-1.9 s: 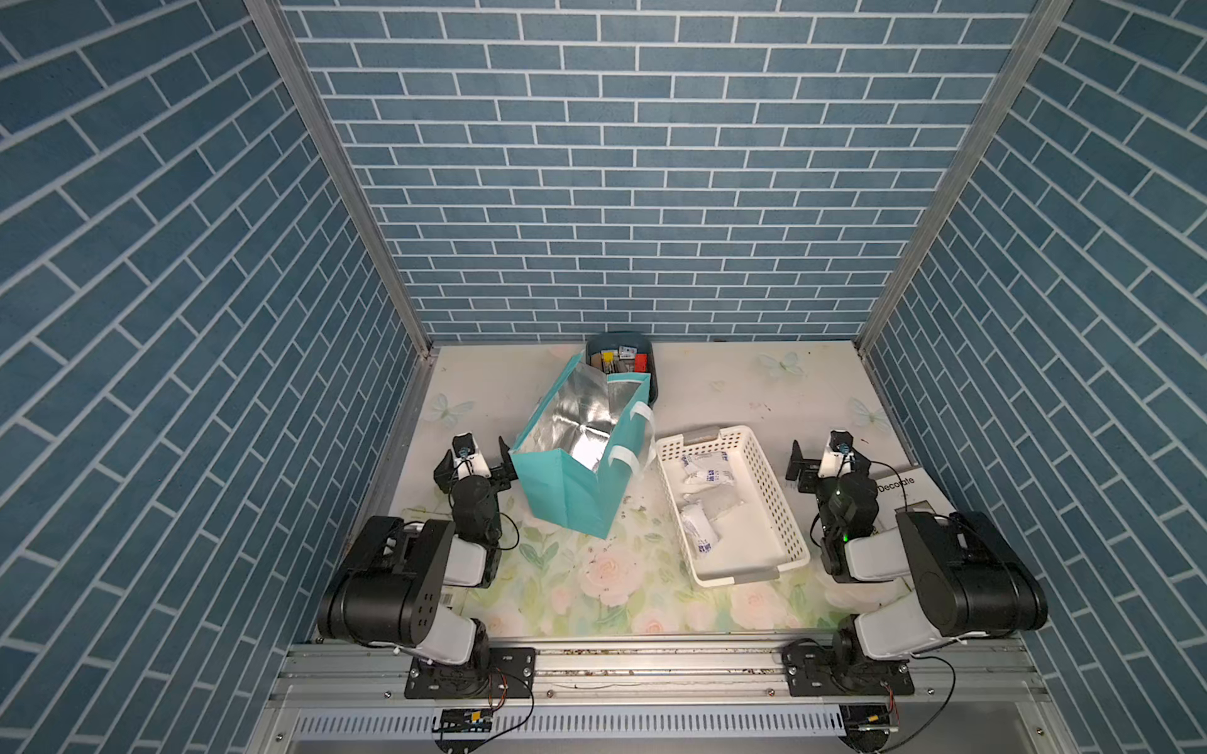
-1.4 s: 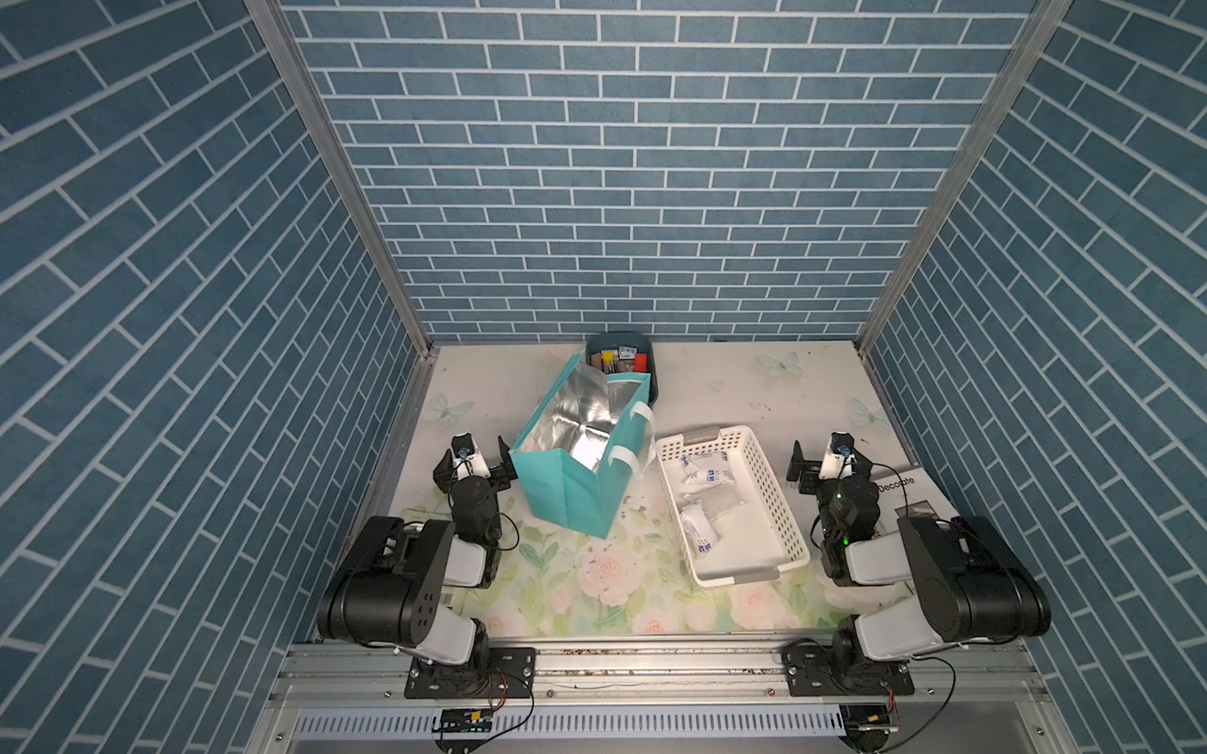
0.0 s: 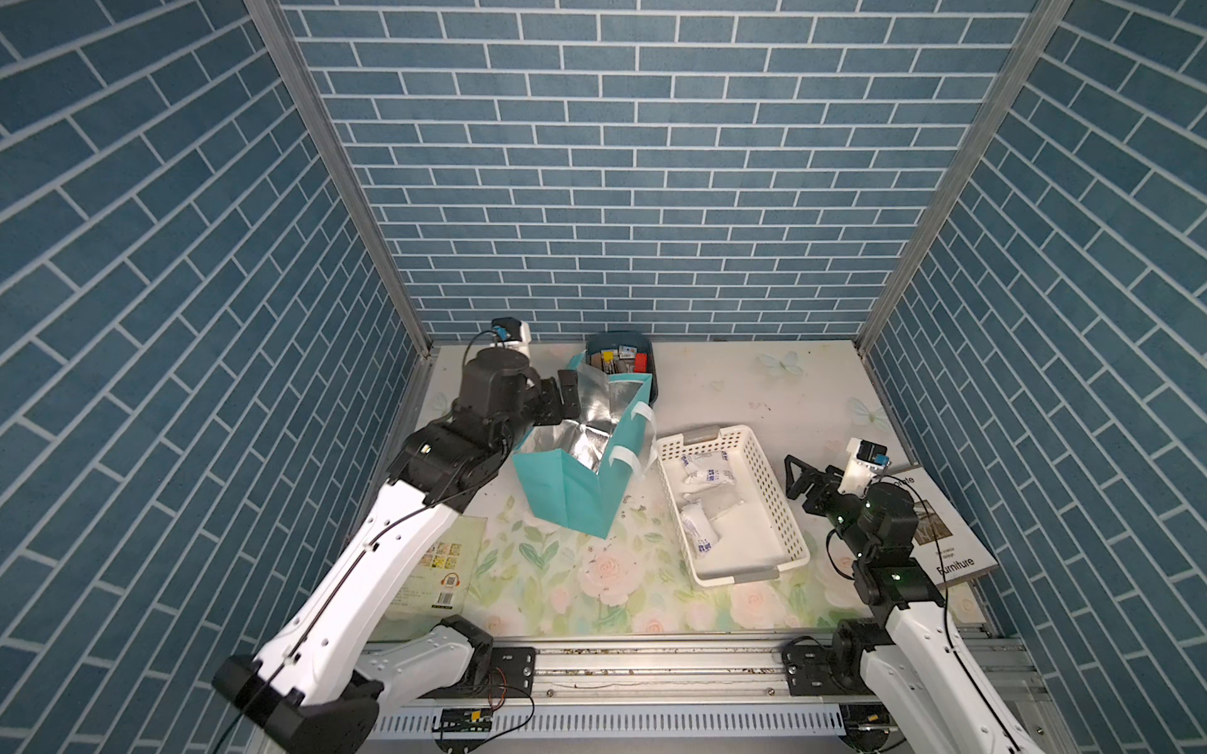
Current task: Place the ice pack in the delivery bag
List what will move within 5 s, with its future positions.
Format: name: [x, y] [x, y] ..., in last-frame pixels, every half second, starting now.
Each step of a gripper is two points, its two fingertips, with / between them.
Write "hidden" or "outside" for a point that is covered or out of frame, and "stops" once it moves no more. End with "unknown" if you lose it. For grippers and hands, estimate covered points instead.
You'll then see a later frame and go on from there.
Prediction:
teal insulated delivery bag: [583, 447] [584, 448] [586, 450] [573, 442] [545, 433] [534, 443] [538, 452] [548, 456] [559, 459] [579, 454] [593, 453]
white ice pack: [698, 528] [698, 528] [698, 528] [698, 528] [698, 528] [698, 528] [698, 528] [697, 527] [696, 525] [702, 502] [693, 452]
robot's left gripper: [519, 381]/[575, 376] [523, 391]/[575, 398] [539, 390]/[562, 395] [538, 386]/[539, 386] [513, 361]/[515, 361] [547, 397]/[549, 397] [559, 394]/[560, 394] [565, 397]/[566, 397] [577, 404]/[578, 404] [589, 397]/[590, 397] [591, 396]/[592, 395]
robot's right gripper: [787, 458]/[826, 468] [781, 461]/[819, 468] [777, 463]/[814, 469] [776, 463]/[814, 469] [773, 465]/[810, 471] [754, 467]/[788, 467] [702, 502]/[726, 489] [688, 533]/[713, 518] [684, 532]/[708, 517] [700, 514]/[716, 506] [680, 460]/[697, 450]

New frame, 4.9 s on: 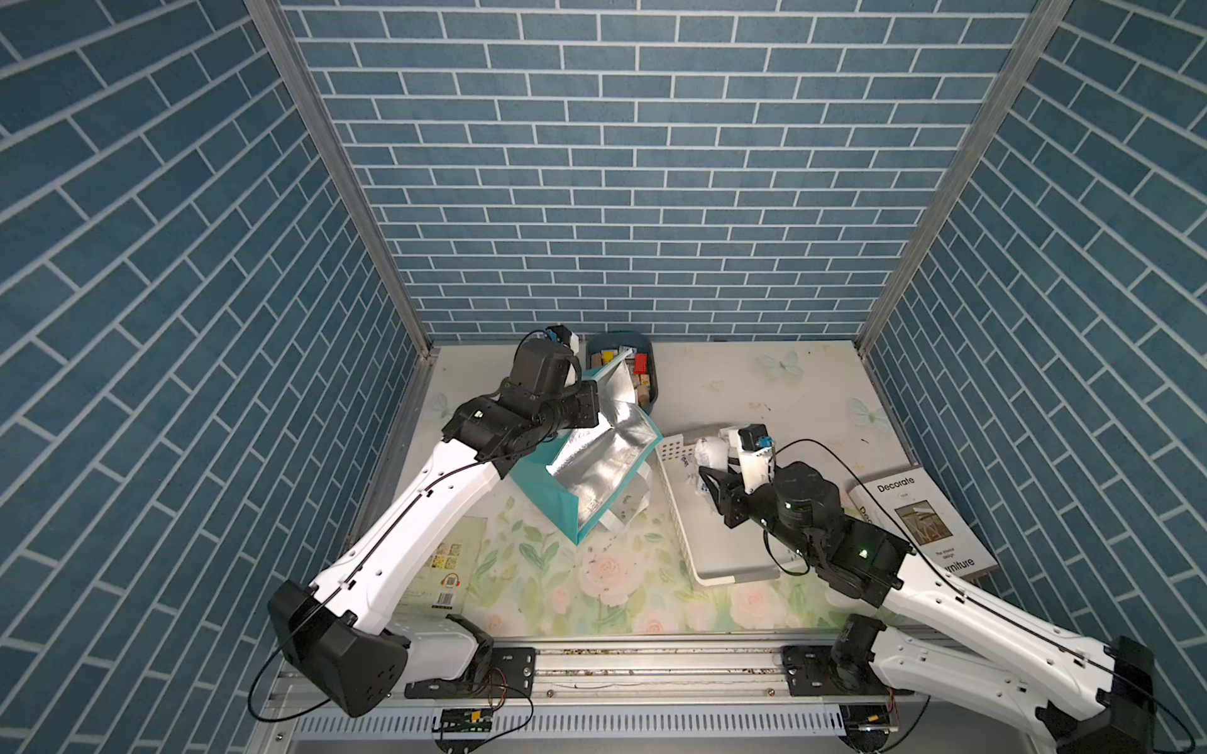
teal insulated delivery bag: [586, 454] [617, 447] stops
white ice pack: [711, 458] [621, 428] [608, 440] [595, 452] hidden hidden hidden hidden hidden hidden hidden
robot's right gripper: [700, 471]/[717, 462] [614, 447]/[632, 435] [621, 438]/[639, 428] [603, 442]/[632, 424] [648, 419]/[695, 406] [718, 470]/[759, 496] [723, 498]/[757, 534] [718, 484]/[741, 512] [723, 478]/[735, 495] [738, 492]/[752, 506] [744, 474]/[755, 479]

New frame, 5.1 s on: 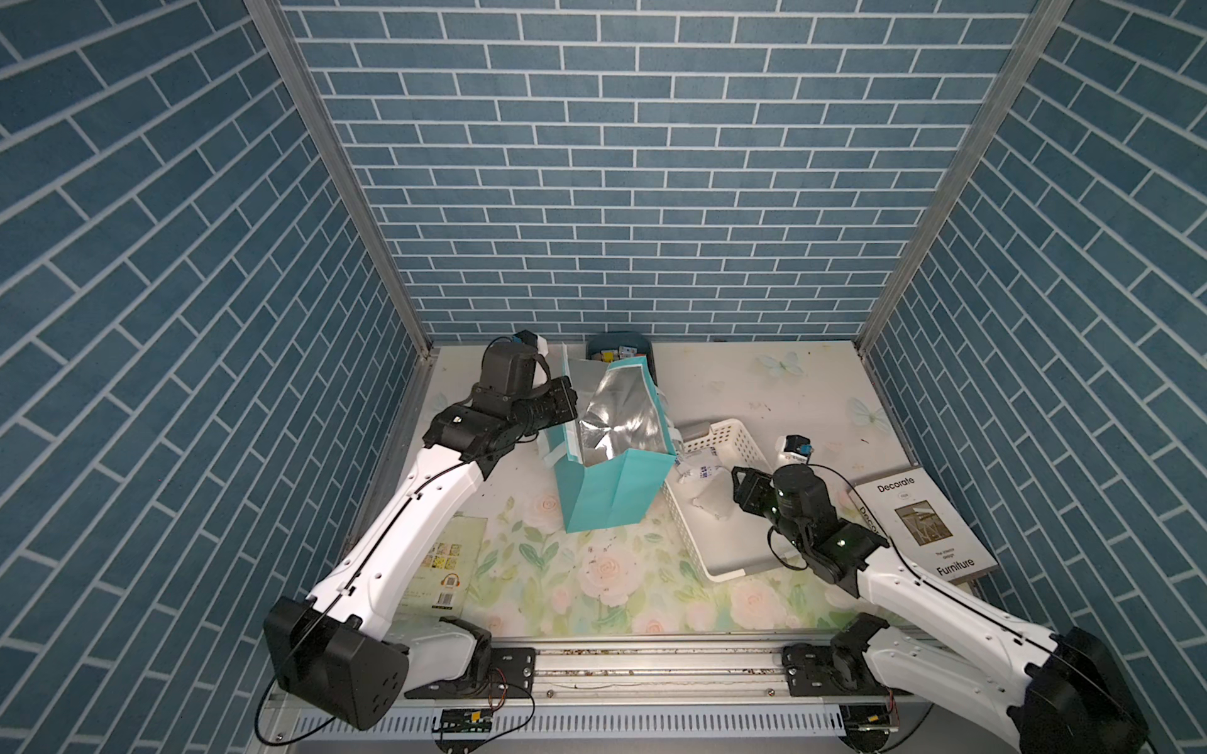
white ice pack: [707, 486] [707, 486] [703, 484] [704, 464] [713, 380] [623, 383] [601, 418] hidden hidden hidden hidden
robot's right gripper: [733, 470]/[757, 478] [710, 485]/[751, 494] [701, 493]/[740, 502] [715, 494]/[744, 500] [707, 414]/[737, 413] [599, 388]/[626, 375] [601, 440]/[625, 424] [618, 416]/[661, 394] [720, 446]/[761, 466] [693, 467]/[725, 494] [692, 456]/[714, 479]

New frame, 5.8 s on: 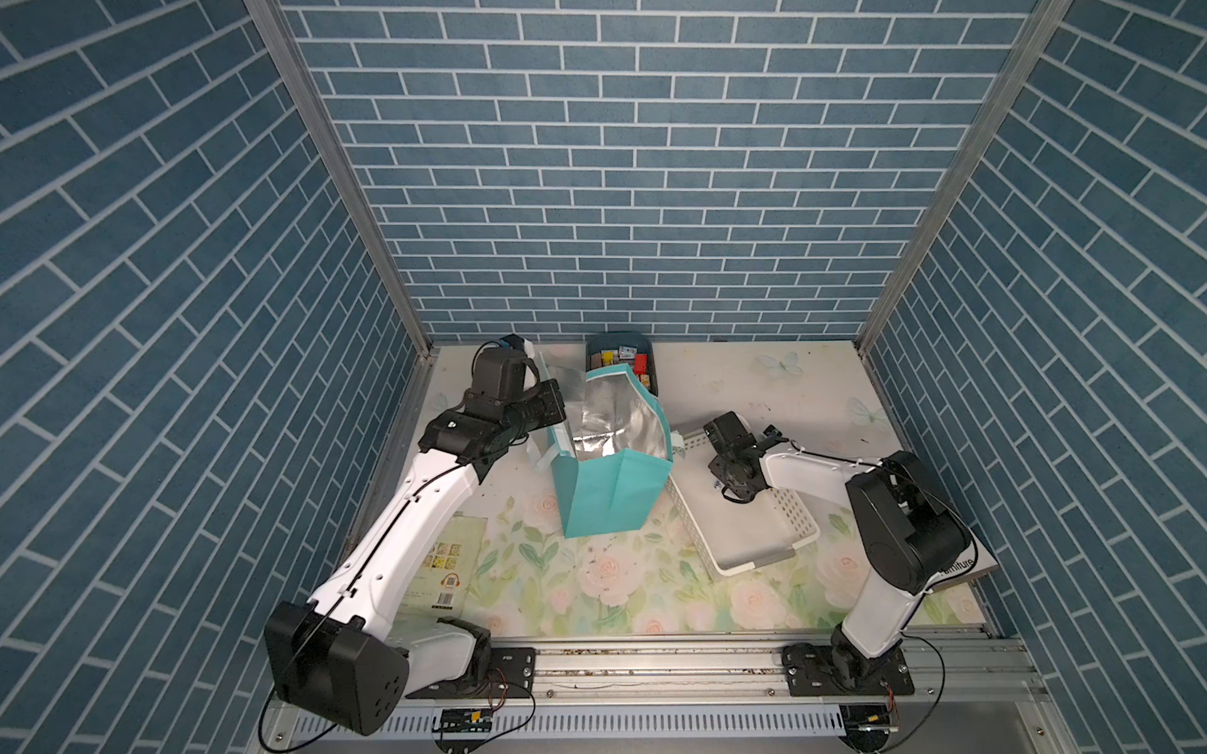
white plastic basket: [739, 494] [739, 494] [739, 494] [739, 494] [739, 494] [739, 494] [742, 477] [746, 457] [750, 436] stops
white ice pack: [717, 471] [675, 419] [634, 368] hidden hidden hidden hidden hidden hidden hidden hidden
robot's right gripper: [727, 469]/[739, 481] [715, 446]/[728, 450] [621, 389]/[634, 378] [602, 432]/[626, 410] [675, 416]/[716, 395] [736, 443]/[736, 443] [741, 421]/[742, 421] [767, 382]/[768, 383] [685, 353]/[716, 340] [645, 397]/[663, 382] [655, 428]/[656, 428]

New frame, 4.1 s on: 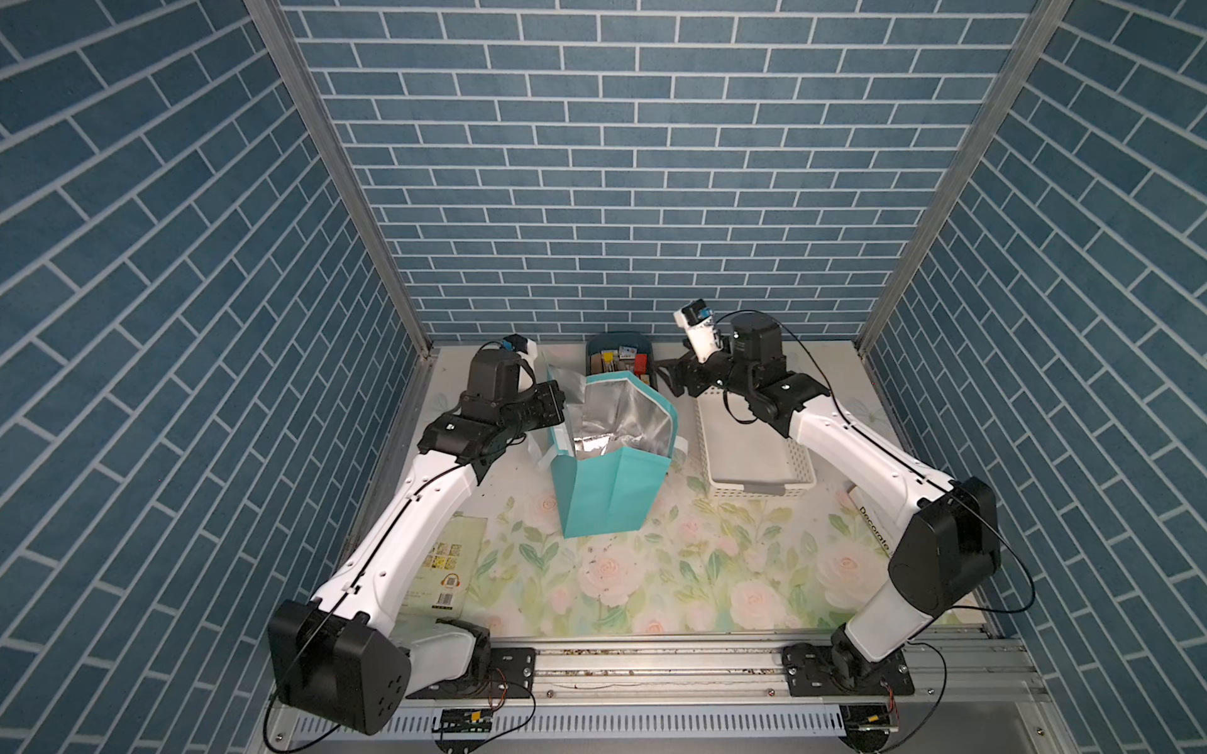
teal insulated delivery bag: [613, 452] [611, 454] [610, 456] [619, 460] [625, 461] [626, 458] stops
robot's left gripper: [562, 396]/[563, 395] [561, 395]/[562, 395] [564, 395]/[565, 395] [580, 403]/[581, 403] [579, 403]/[580, 403] [573, 403]/[584, 403] [502, 401]/[552, 399] [561, 479]/[595, 478] [586, 476]/[618, 470] [563, 435]/[595, 425] [558, 413]/[596, 410]
robot's right gripper: [655, 363]/[685, 342] [653, 394]/[656, 392] [652, 435]/[653, 435] [642, 423]/[681, 405] [621, 396]/[651, 352] [621, 384]/[629, 369] [660, 371]/[661, 370] [670, 391]/[671, 390] [669, 415]/[670, 415] [661, 452]/[662, 451] [678, 419]/[698, 411]

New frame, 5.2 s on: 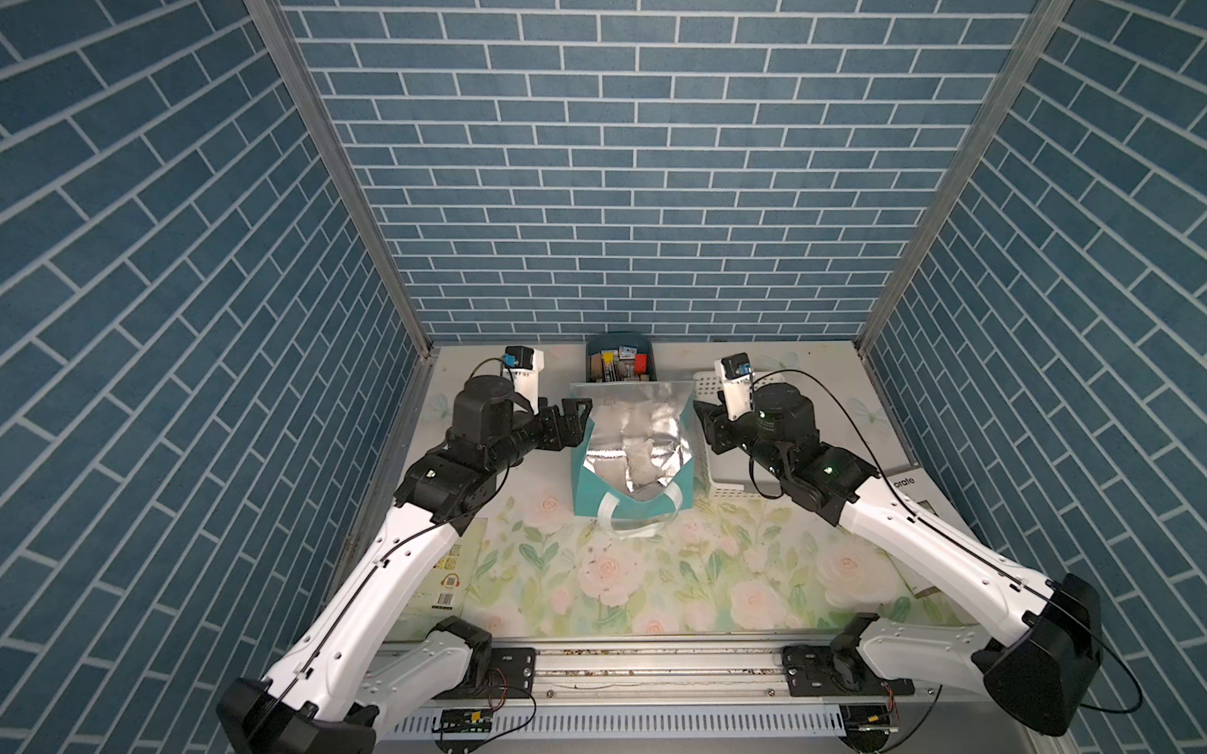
white adhesive backing strip: [660, 386] [660, 386] [660, 386] [660, 386] [660, 386] [660, 386] [664, 388] [689, 392] [725, 399] [751, 403] hidden
robot's left gripper: [549, 401]/[591, 403] [597, 388]/[640, 406] [608, 379]/[647, 401] [600, 379]/[640, 401] [591, 372]/[632, 393] [590, 371]/[631, 392] [594, 378]/[634, 398] [575, 366]/[620, 382] [535, 353]/[590, 360] [531, 361]/[587, 367] [541, 363]/[596, 370]
robot's right gripper: [694, 404]/[717, 395] [717, 416]/[761, 398] [708, 396]/[721, 380] [701, 405]/[713, 384] [698, 392]/[707, 377] [695, 387]/[696, 386] [692, 393]/[692, 392] [658, 383]/[659, 382] [668, 352]/[668, 351] [777, 402]/[778, 402] [770, 399]/[771, 399]

